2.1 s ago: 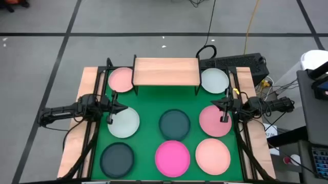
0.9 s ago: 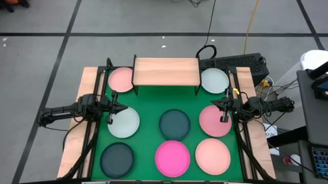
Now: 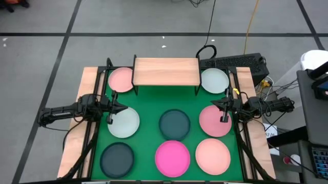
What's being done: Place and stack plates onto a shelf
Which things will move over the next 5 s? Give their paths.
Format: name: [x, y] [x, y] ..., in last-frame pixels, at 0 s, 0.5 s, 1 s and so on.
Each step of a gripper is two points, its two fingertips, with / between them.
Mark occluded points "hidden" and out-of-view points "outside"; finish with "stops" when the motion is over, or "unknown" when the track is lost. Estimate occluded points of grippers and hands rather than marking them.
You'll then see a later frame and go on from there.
robot's right gripper: [211, 101]/[211, 101] [211, 101]/[211, 101] [211, 101]/[211, 101] [211, 101]/[211, 101] [213, 99]/[213, 99] [217, 95]/[217, 95] [203, 100]/[203, 100] [198, 108]/[198, 108] [191, 115]/[191, 115] [201, 121]/[201, 121] [204, 129]/[204, 129]

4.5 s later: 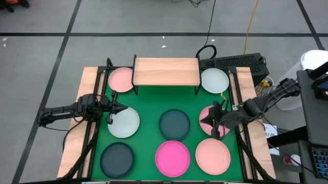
rose pink plate: [215, 121] [215, 121] [214, 120] [211, 117] [204, 110] [193, 100] [187, 86] [182, 71] stops
robot's right gripper: [201, 121]/[201, 121] [204, 129]/[204, 129] [204, 131]/[205, 128] [204, 131]/[205, 128] [204, 130]/[204, 130] [192, 119]/[192, 119] [185, 88]/[185, 88] [179, 85]/[179, 85] [179, 83]/[179, 83] [179, 84]/[179, 82] [185, 93]/[185, 90]

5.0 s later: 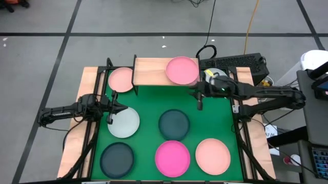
white plate: [124, 122] [124, 122] [124, 122] [124, 122] [124, 122] [124, 122] [124, 122] [124, 122] [125, 119] [123, 115] [124, 114]
robot's left gripper: [128, 108]/[128, 108] [128, 108]/[128, 108] [122, 103]/[122, 103] [128, 99]/[128, 99] [133, 120]/[133, 120] [131, 134]/[131, 134] [130, 136]/[130, 136] [130, 135]/[131, 137] [131, 135]/[131, 137] [130, 134]/[130, 136] [129, 129]/[129, 131]
robot's right gripper: [185, 93]/[185, 90] [191, 108]/[191, 106] [192, 105]/[192, 103] stops

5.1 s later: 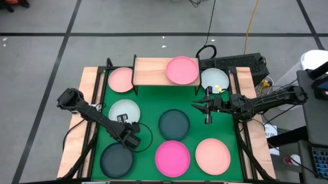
white plate: [125, 114] [124, 114] [124, 112] [124, 111] [124, 111] [124, 111] [125, 112] [126, 109] [138, 98] [162, 80] [182, 67]
robot's left gripper: [129, 129]/[129, 131] [129, 129]/[129, 131] [127, 129]/[127, 131] [127, 128]/[127, 130] [127, 126]/[127, 128] [127, 125]/[127, 127] [127, 126]/[127, 128] [125, 126]/[125, 126] [137, 116]/[137, 117] [161, 85]/[161, 85] [176, 77]/[176, 78]
robot's right gripper: [191, 104]/[191, 102] [191, 105]/[191, 102] [191, 105]/[191, 102] [191, 105]/[191, 102] [191, 105]/[191, 102] [191, 105]/[191, 102] [191, 105]/[191, 102] [191, 105]/[191, 102] [191, 104]/[191, 102] [197, 102]/[197, 99] [199, 101]/[199, 99]

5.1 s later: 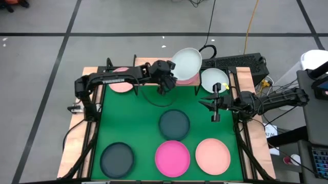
robot's left gripper: [176, 78]/[176, 79] [175, 78]/[175, 79] [173, 74]/[173, 77] [170, 71]/[170, 74] [153, 88]/[153, 92] [141, 102]/[142, 105] [142, 104]/[142, 107] [144, 103]/[145, 106] stops
robot's right gripper: [199, 101]/[199, 99] [199, 101]/[200, 98] [199, 101]/[200, 99] [199, 102]/[199, 99] [196, 108]/[196, 105] [189, 114]/[189, 112] [192, 129]/[191, 127] [191, 129]/[190, 126] [189, 129]/[187, 125] [189, 130]/[187, 126] [187, 128]/[186, 127]

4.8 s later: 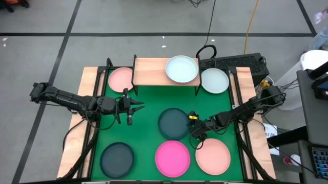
dark teal plate: [174, 124] [179, 110] [183, 84] [184, 58] [179, 62] [180, 64] [181, 67] stops
robot's left gripper: [145, 103]/[145, 106] [145, 103]/[145, 106] [145, 102]/[145, 105] [145, 101]/[145, 104] [145, 101]/[145, 104] [145, 101]/[145, 104] [145, 101]/[145, 104] [145, 101]/[145, 104] [139, 97]/[140, 100] [124, 94]/[125, 95] [122, 93]/[123, 95]
robot's right gripper: [187, 129]/[186, 126] [184, 128]/[184, 128] [184, 101]/[184, 101] [183, 77]/[183, 76] [178, 78]/[178, 78] [179, 79]/[179, 78] [181, 81]/[181, 79] [184, 80]/[186, 76] [191, 88]/[192, 83] [189, 93]/[190, 88] [189, 93]/[190, 88]

